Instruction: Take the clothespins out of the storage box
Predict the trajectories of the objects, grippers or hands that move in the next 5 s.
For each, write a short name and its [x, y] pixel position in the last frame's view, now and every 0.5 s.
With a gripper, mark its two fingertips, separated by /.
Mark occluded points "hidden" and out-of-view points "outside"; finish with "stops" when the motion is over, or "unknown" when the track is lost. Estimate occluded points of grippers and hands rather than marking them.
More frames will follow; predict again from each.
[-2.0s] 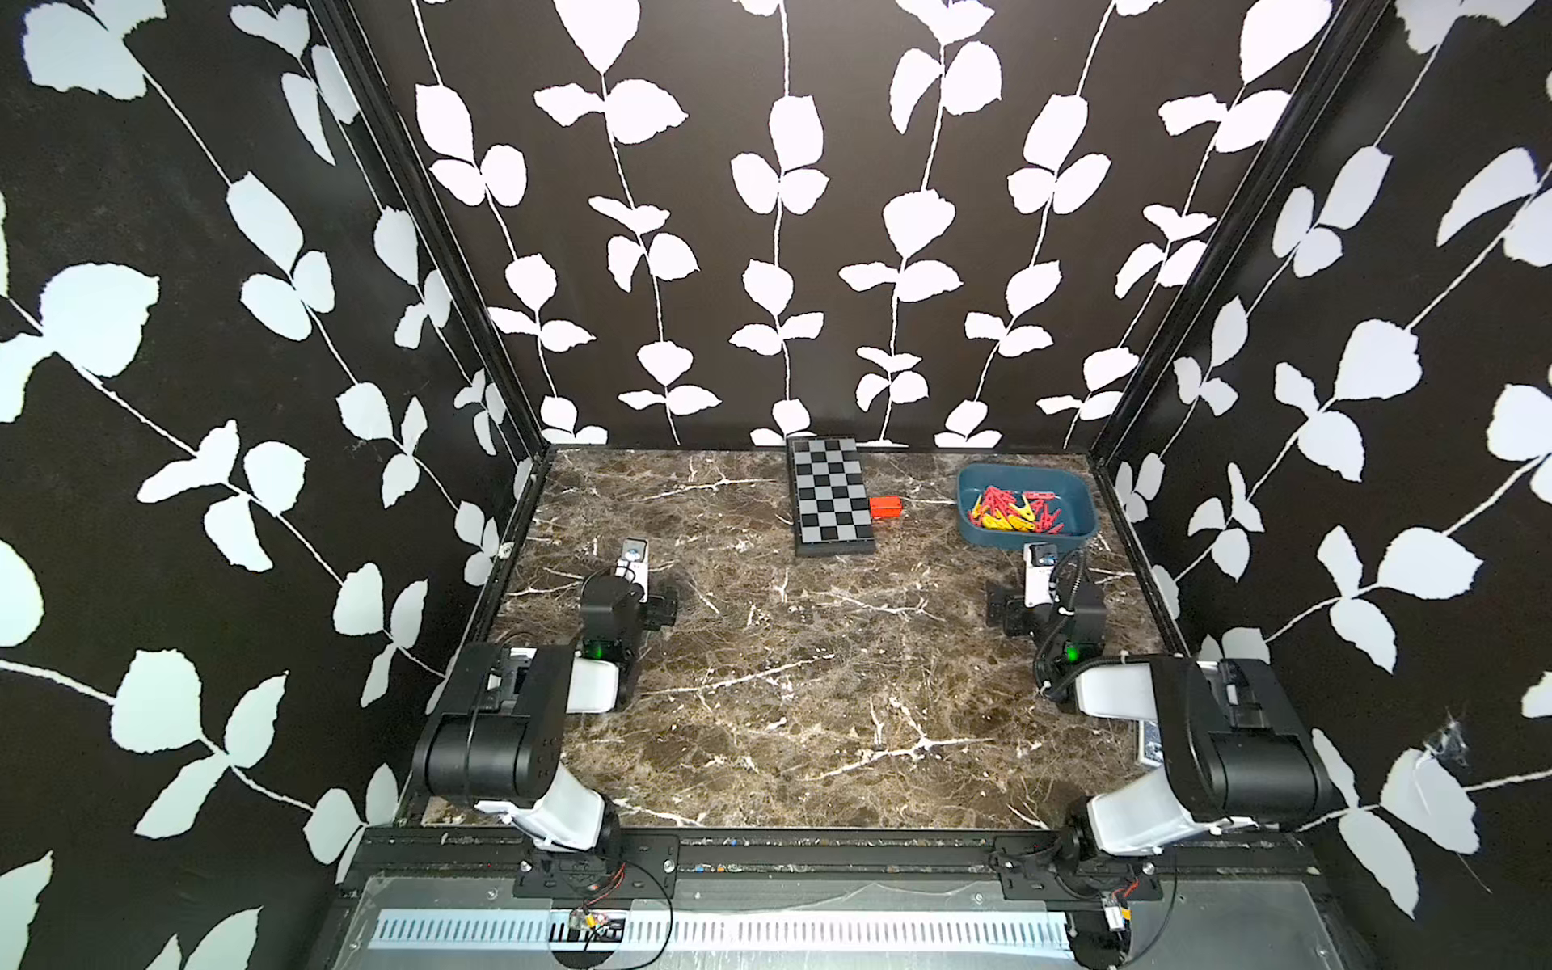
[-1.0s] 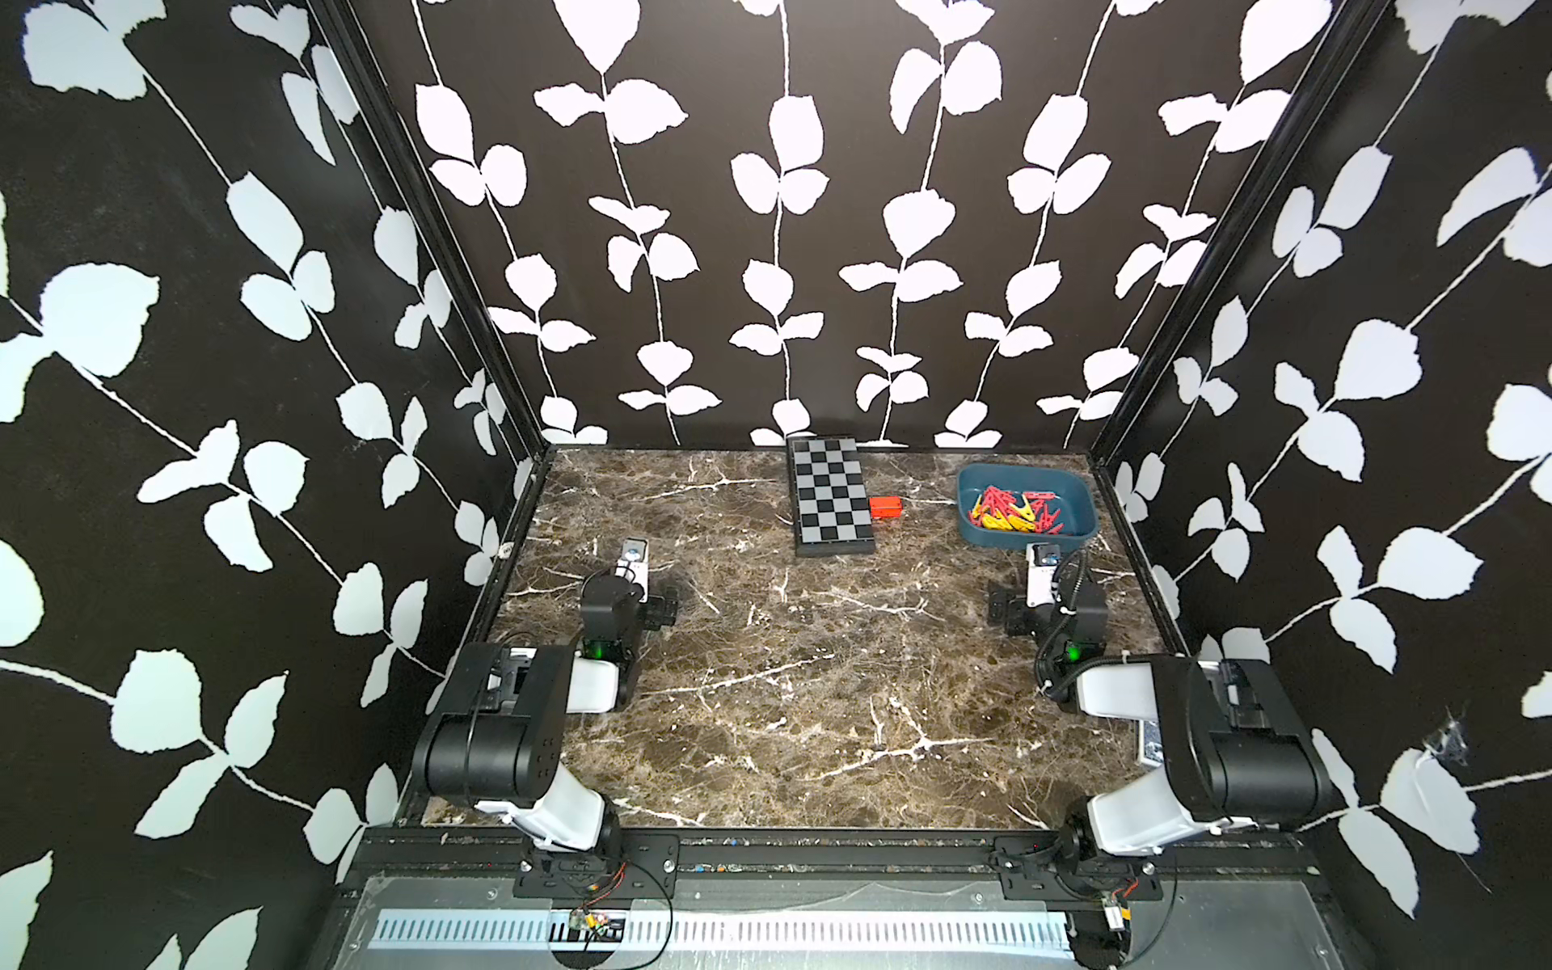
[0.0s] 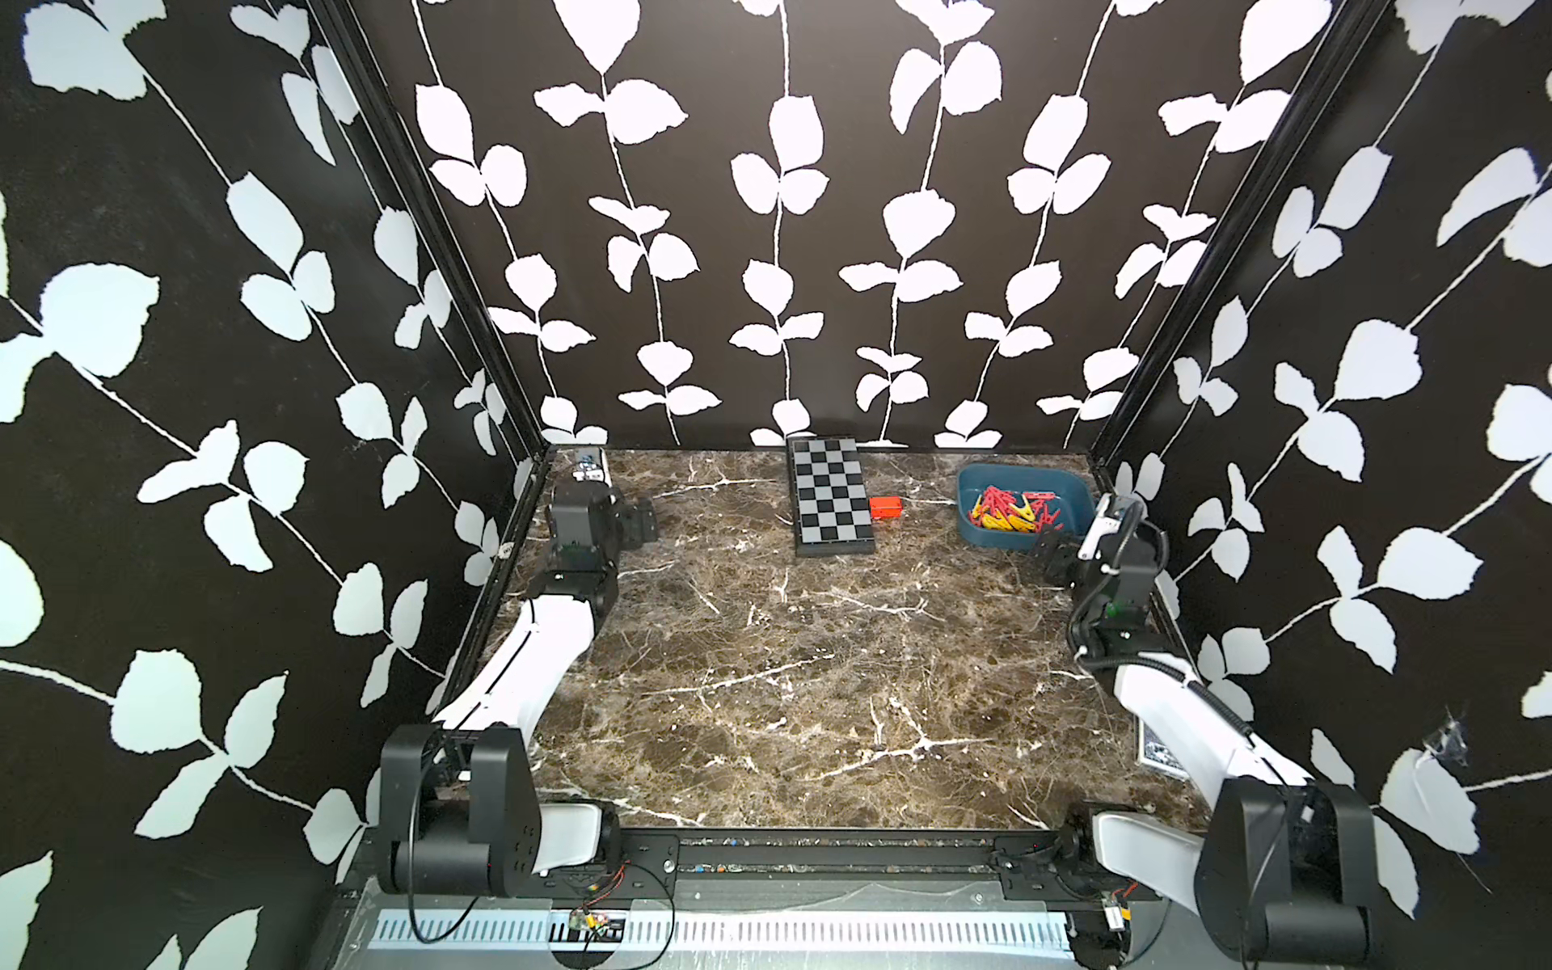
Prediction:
teal storage box: [1026, 507] [1026, 507] [1026, 507] [1025, 508] [1024, 513] [1002, 560] [930, 602] [861, 598] [832, 589] stops
red clothespin: [989, 502] [989, 502] [989, 502] [988, 502] [981, 498] [953, 543] [883, 587] [816, 586] [788, 580] [788, 580] hidden
yellow clothespin: [1023, 514] [1023, 514] [1023, 514] [1023, 514] [1021, 516] [1000, 563] [931, 604] [865, 600] [837, 592] stops
red clothespin: [1002, 502] [1002, 502] [1002, 502] [1001, 502] [1000, 502] [978, 548] [908, 590] [841, 589] [812, 582] stops
red clothespin: [1040, 500] [1040, 500] [1040, 500] [1041, 500] [1044, 507] [1022, 554] [950, 589] [882, 585] [854, 577] stops
left gripper: [584, 509]/[606, 509] [584, 509]/[606, 512] [609, 512]/[630, 514] [621, 512]/[643, 514] [625, 512]/[647, 514] [635, 515]/[656, 519] [638, 522]/[660, 527] [639, 533]/[661, 539] [660, 544]/[681, 551] [734, 551]/[753, 561] [782, 567]/[799, 576]
right gripper: [1082, 548]/[1101, 550] [1084, 507]/[1103, 507] [1084, 504]/[1101, 504] [1086, 511]/[1093, 511] [1084, 523]/[1092, 523] [1070, 571]/[1077, 571] [1002, 610]/[1009, 610] [932, 605]/[939, 605] [903, 592]/[918, 589] [921, 564]/[941, 560] [931, 558]/[951, 555]

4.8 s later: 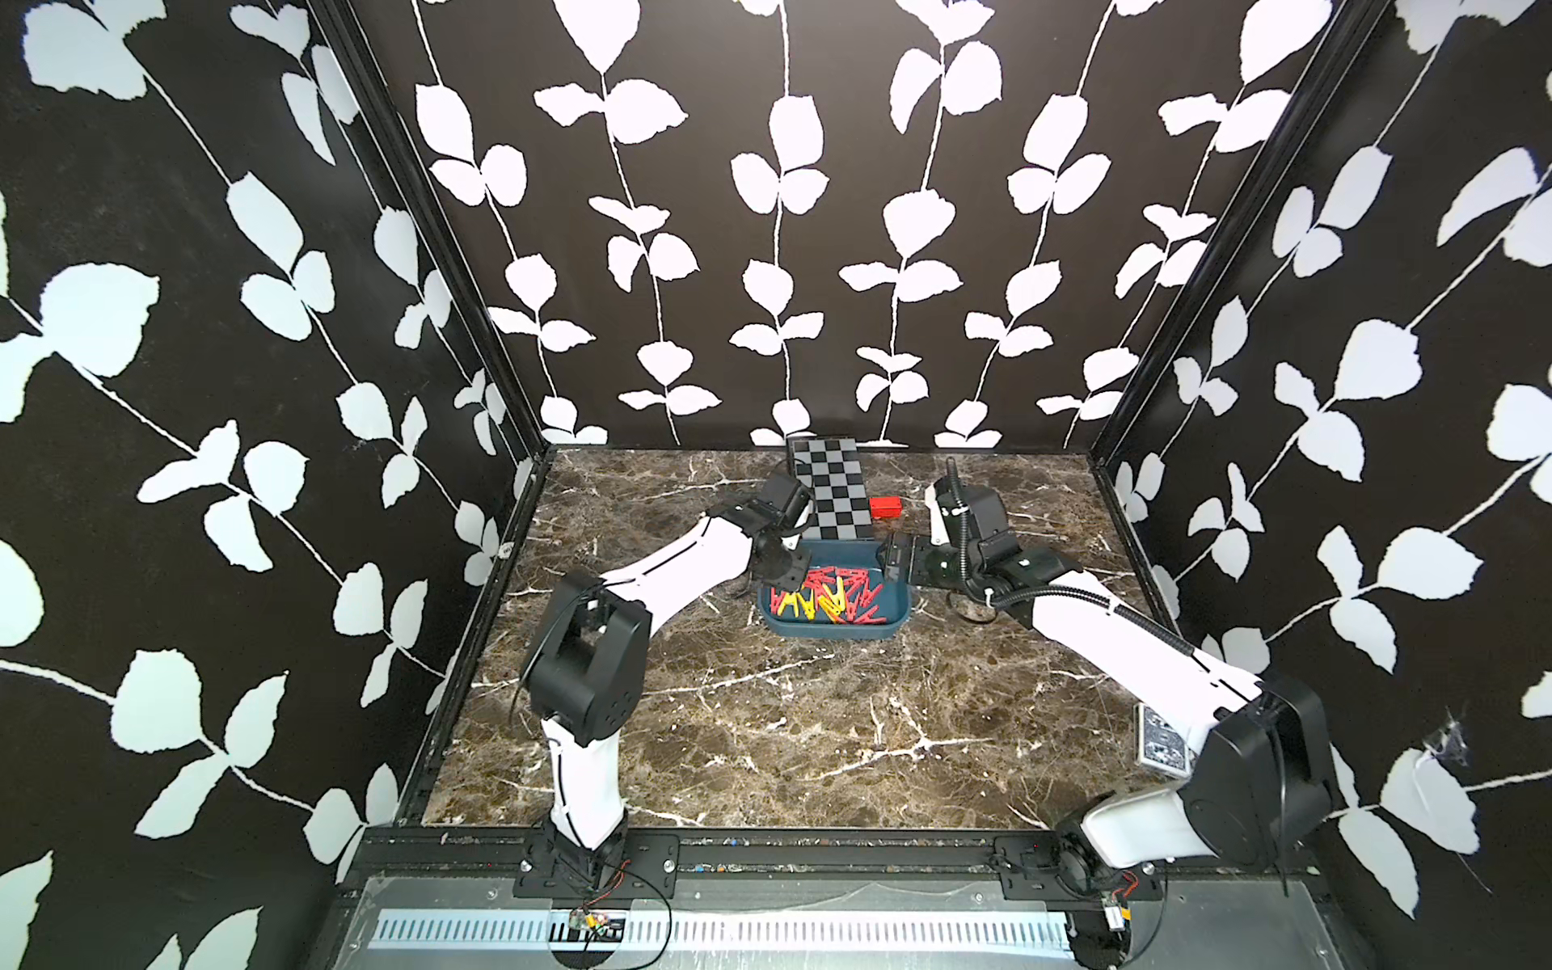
left gripper: [781, 563]/[798, 572] [785, 575]/[802, 582] [786, 580]/[798, 587] [788, 582]/[795, 587] [778, 560]/[786, 565] [742, 612]/[749, 617] [723, 674]/[730, 679] [728, 688]/[735, 693] [726, 692]/[741, 698] [722, 644]/[739, 651] [714, 604]/[731, 612]
right gripper: [931, 558]/[951, 555] [931, 558]/[951, 555] [931, 560]/[951, 558] [931, 563]/[951, 560] [929, 563]/[948, 560] [910, 570]/[929, 564] [883, 582]/[902, 575] [876, 585]/[895, 578] [866, 587]/[885, 580] [848, 583]/[866, 575] [835, 582]/[851, 575]

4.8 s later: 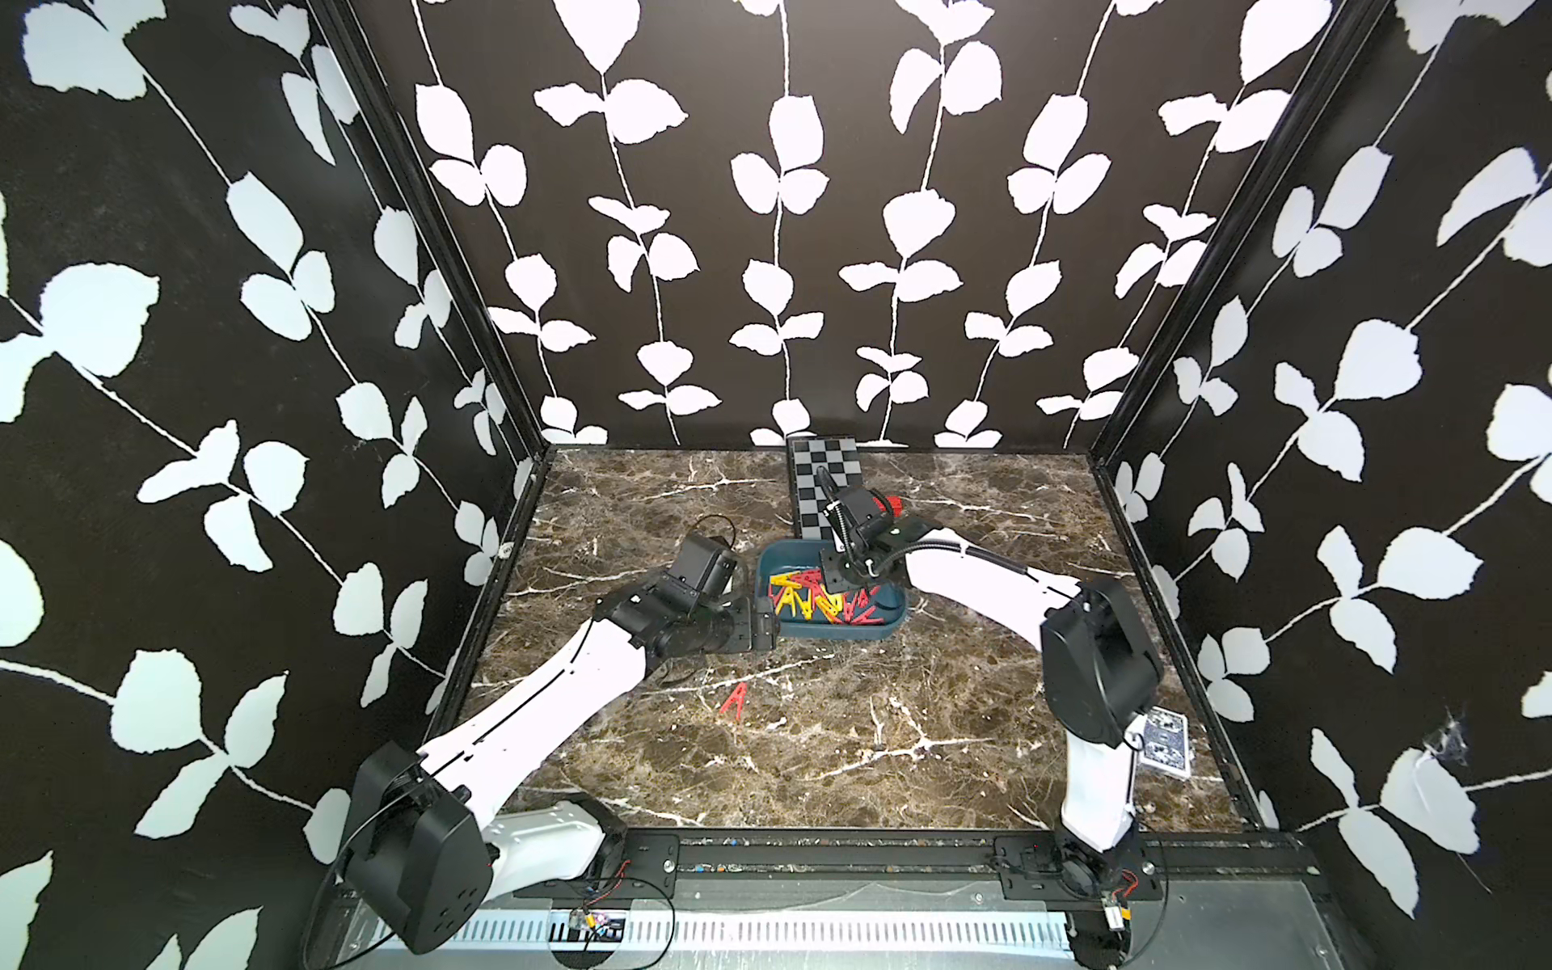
yellow clothespin: [837, 592] [837, 592] [837, 592] [837, 592] [838, 591] [845, 588] [866, 604] [904, 663] [928, 706] stops
left gripper: [720, 609]/[737, 616] [704, 598]/[722, 605] [691, 589]/[711, 597] [691, 589]/[711, 597] [691, 589]/[711, 596] [692, 586]/[711, 593] [695, 582]/[714, 589] [700, 580]/[719, 588] [705, 581]/[725, 588] [709, 584]/[729, 591] [718, 579]/[737, 587]
right gripper: [837, 580]/[854, 572] [833, 586]/[848, 579] [830, 592]/[844, 585] [832, 592]/[842, 587] [835, 590]/[842, 587] [840, 583]/[850, 581] [861, 599]/[871, 596] [899, 658]/[909, 656] [924, 701]/[933, 699] [923, 714]/[938, 710] [920, 687]/[941, 680]

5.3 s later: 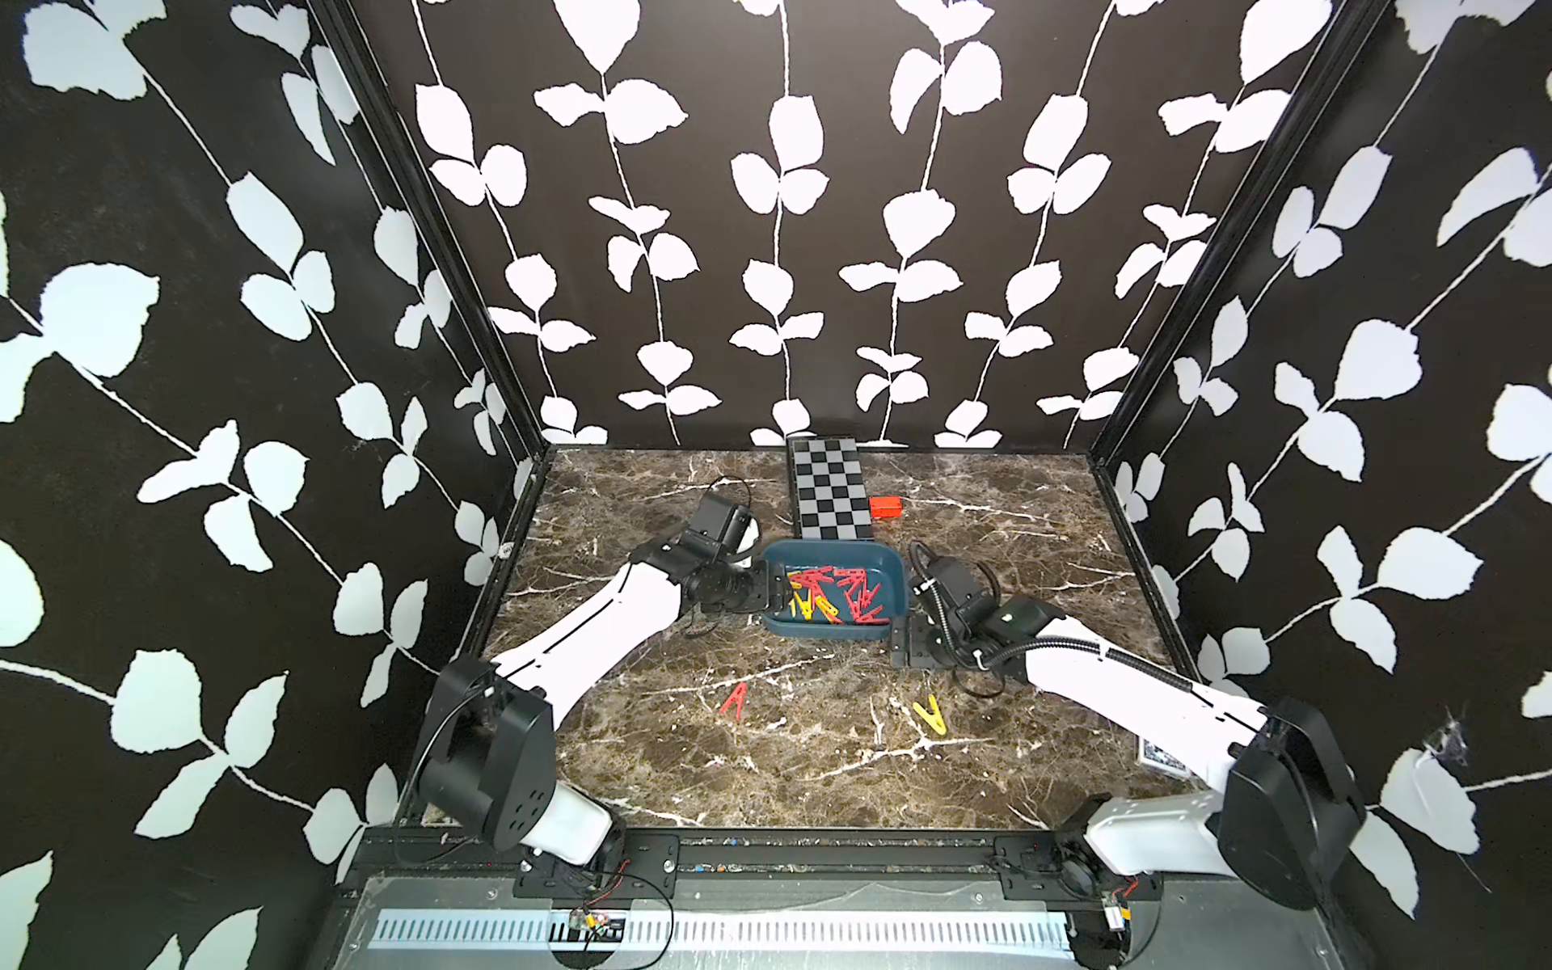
left gripper: [730, 567]/[747, 577] [769, 558]/[786, 567] [795, 566]/[812, 576] [802, 575]/[817, 583] [805, 579]/[815, 586] [804, 576]/[813, 583] [803, 572]/[811, 578] [803, 565]/[810, 570] [793, 609]/[800, 614] [769, 677]/[776, 681] [765, 690]/[773, 695]
right gripper: [922, 645]/[941, 638] [936, 616]/[955, 609] [946, 606]/[965, 599] [954, 602]/[973, 595] [955, 601]/[975, 594] [952, 602]/[972, 595] [948, 603]/[968, 596] [943, 604]/[963, 597] [936, 604]/[955, 597] [909, 616]/[929, 609] [899, 619]/[918, 612]

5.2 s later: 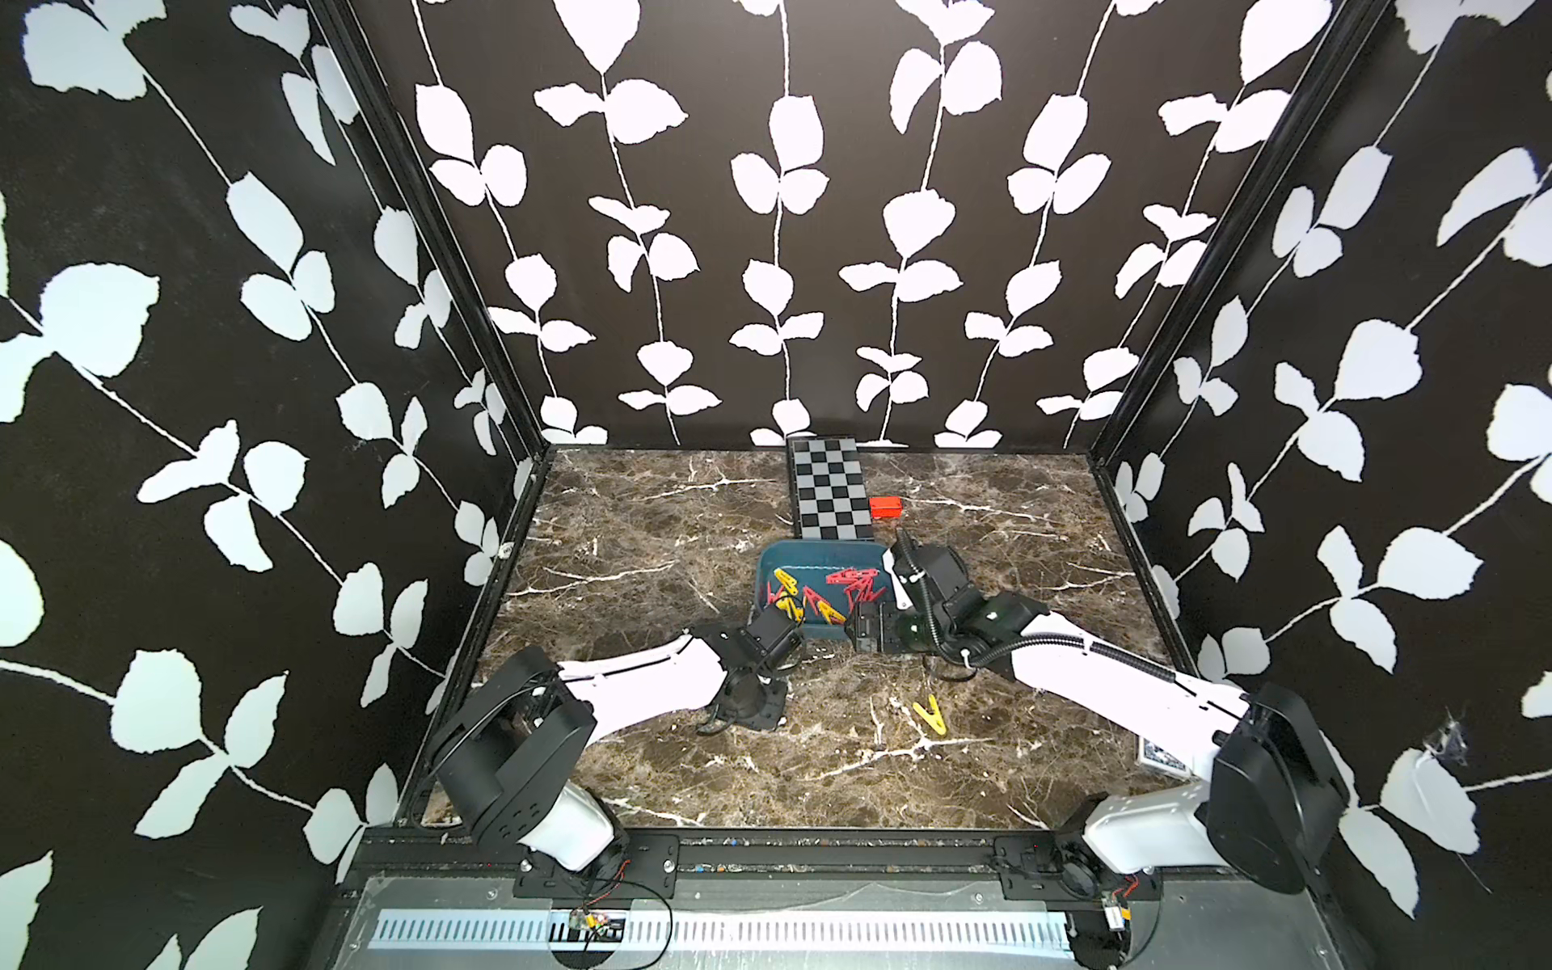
left gripper: [764, 696]/[771, 701] [759, 694]/[776, 703] [759, 657]/[776, 666] [751, 631]/[768, 641] [739, 617]/[756, 627] stops
right gripper: [895, 621]/[914, 614] [885, 604]/[905, 597] [869, 576]/[887, 568] [860, 566]/[877, 559] [856, 569]/[873, 562] stops

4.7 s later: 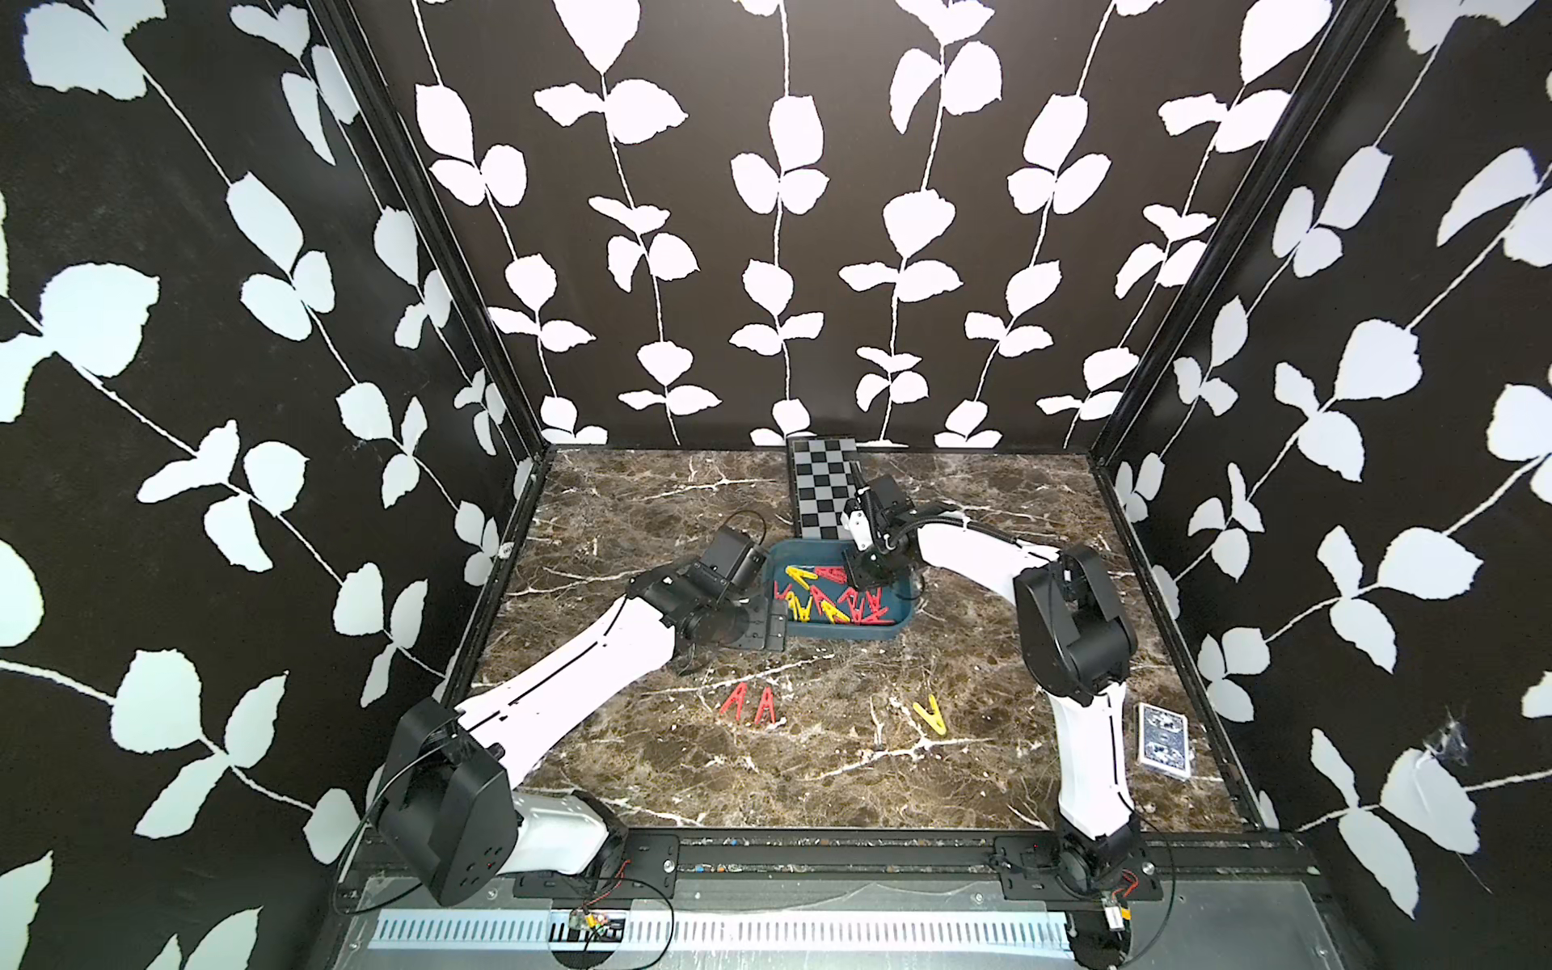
left gripper: [740, 609]/[757, 618] [740, 609]/[757, 618] [743, 603]/[760, 613] [750, 597]/[767, 607] [756, 594]/[773, 604] [755, 596]/[772, 606] [754, 600]/[771, 610] [752, 604]/[769, 614] [764, 585]/[781, 595] [782, 567]/[799, 577] [822, 559]/[839, 569]
right gripper: [861, 580]/[868, 575] [861, 577]/[868, 572] [876, 568]/[884, 564] [894, 597]/[902, 592] [898, 659]/[905, 654] [893, 692]/[902, 686] [889, 703]/[902, 695] [885, 713]/[902, 703] [907, 668]/[924, 659] [926, 630]/[943, 620] [938, 617]/[955, 607]

